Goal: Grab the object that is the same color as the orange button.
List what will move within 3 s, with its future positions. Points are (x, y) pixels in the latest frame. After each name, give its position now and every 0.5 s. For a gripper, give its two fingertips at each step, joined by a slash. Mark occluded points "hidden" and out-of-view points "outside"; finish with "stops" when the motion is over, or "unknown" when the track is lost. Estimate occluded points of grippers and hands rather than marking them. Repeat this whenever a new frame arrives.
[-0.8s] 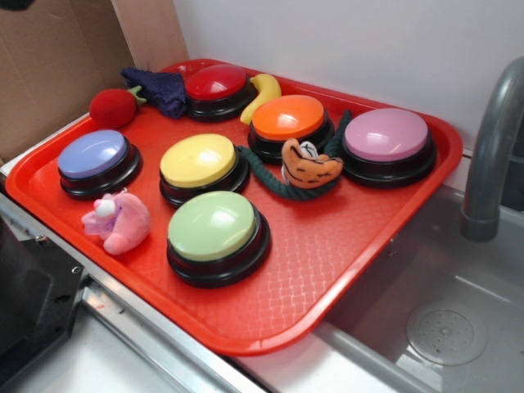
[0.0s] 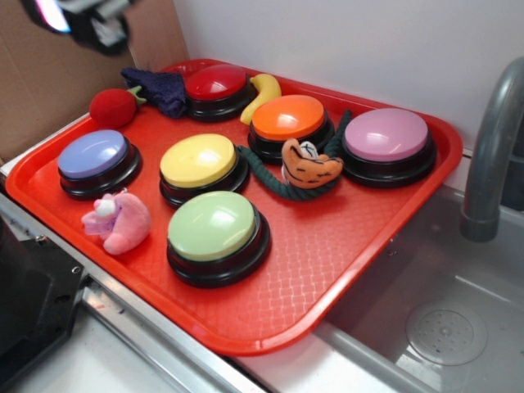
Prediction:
orange plush toy: (310, 164) (310, 164) (310, 164) (310, 164) (305, 166) (275, 117) (181, 62)
robot's right gripper: (73, 30)/(115, 43) (198, 91)/(252, 108) (271, 149)/(326, 168) (294, 170)/(340, 186) (294, 168)/(332, 183) (284, 130)/(312, 149) (185, 74)/(208, 90)

